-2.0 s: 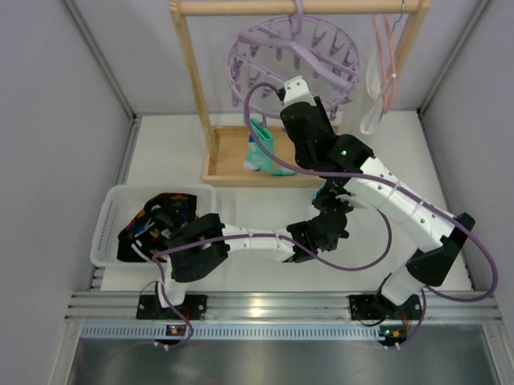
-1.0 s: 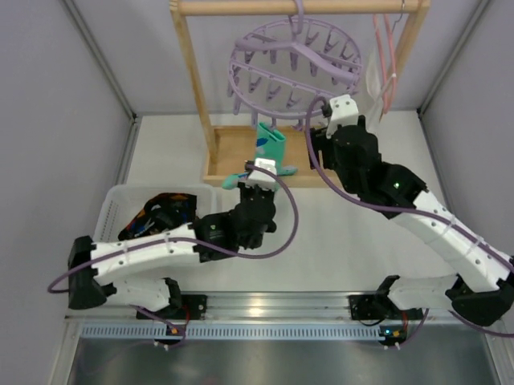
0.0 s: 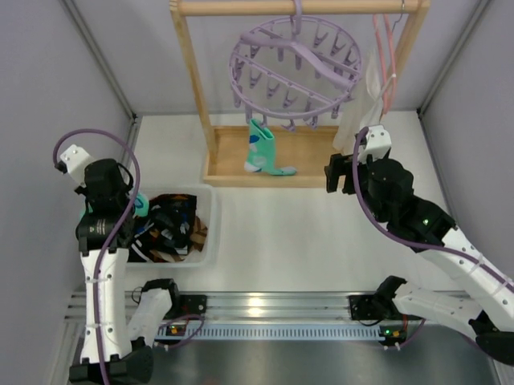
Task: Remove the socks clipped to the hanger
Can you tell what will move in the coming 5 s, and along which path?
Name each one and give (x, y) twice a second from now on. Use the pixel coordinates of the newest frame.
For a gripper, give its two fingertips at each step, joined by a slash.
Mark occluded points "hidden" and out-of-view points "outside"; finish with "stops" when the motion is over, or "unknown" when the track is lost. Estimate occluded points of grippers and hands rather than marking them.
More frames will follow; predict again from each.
teal patterned sock: (120, 206) (135, 211) (140, 216) stops
teal patterned sock: (263, 152) (261, 151) (259, 150) (257, 148) (255, 146) (251, 144) (253, 156) (260, 175) (269, 183) (267, 184) (264, 184)
robot's left gripper: (109, 184)/(109, 184) (162, 219)/(162, 219) (154, 223)/(163, 211) (128, 212)/(148, 189) (143, 190)/(169, 178) (149, 179)/(175, 169) (150, 132)/(175, 121) (215, 135)/(243, 132) (255, 134)/(287, 138) (265, 126)/(298, 131) (256, 124)/(287, 127)
robot's right gripper: (327, 166)/(357, 160) (325, 172)/(354, 165) (318, 181)/(345, 174) (287, 185)/(312, 170) (256, 179)/(276, 162) (258, 163)/(258, 162) (258, 159)/(259, 158) (261, 204)/(261, 204) stops

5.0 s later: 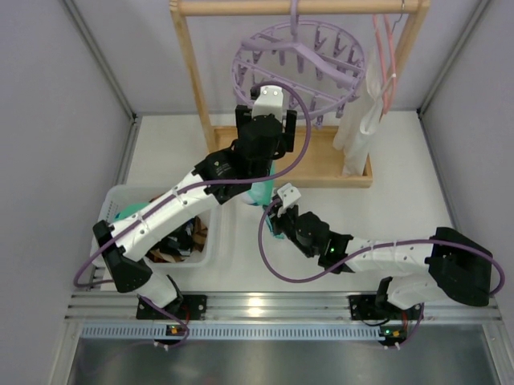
teal patterned sock: (264, 184) (267, 188) (267, 191) (267, 194) (264, 193) (263, 205) (264, 232) (237, 224) (171, 211) (166, 225) (165, 226)
robot's left gripper: (256, 124)/(286, 127) (253, 123)/(280, 125) (259, 126)/(284, 128) (264, 129)/(287, 132) (258, 122)/(279, 124) (265, 122)/(274, 123) (249, 130)/(276, 134) (169, 144)/(207, 140) (125, 150)/(165, 141) (129, 165)/(168, 160) (123, 173)/(161, 164)
robot's right gripper: (263, 205)/(264, 205) (262, 208)/(263, 208) (259, 209)/(260, 208) (258, 209)/(258, 209) (256, 210)/(257, 210) (255, 213)/(255, 212) (262, 223)/(263, 222) (239, 216)/(239, 215) (161, 203)/(161, 202) (164, 229)/(164, 228) (166, 226)/(176, 211)

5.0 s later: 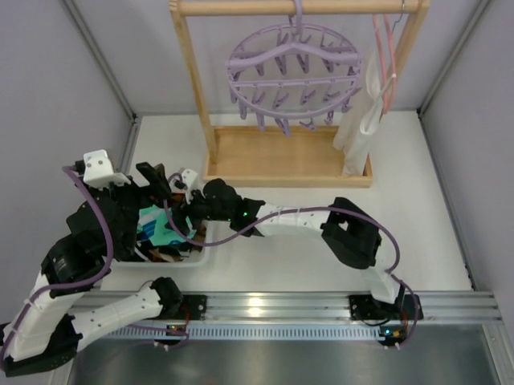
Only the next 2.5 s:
robot's left gripper: (123, 173)/(161, 164) (148, 175)/(178, 166) (141, 197)/(173, 193) (146, 204)/(179, 203) (150, 202)/(182, 200) (148, 201)/(181, 199)
robot's right gripper: (166, 225)/(176, 210) (265, 199)/(292, 186) (362, 196)/(397, 196) (380, 195)/(420, 193) stops

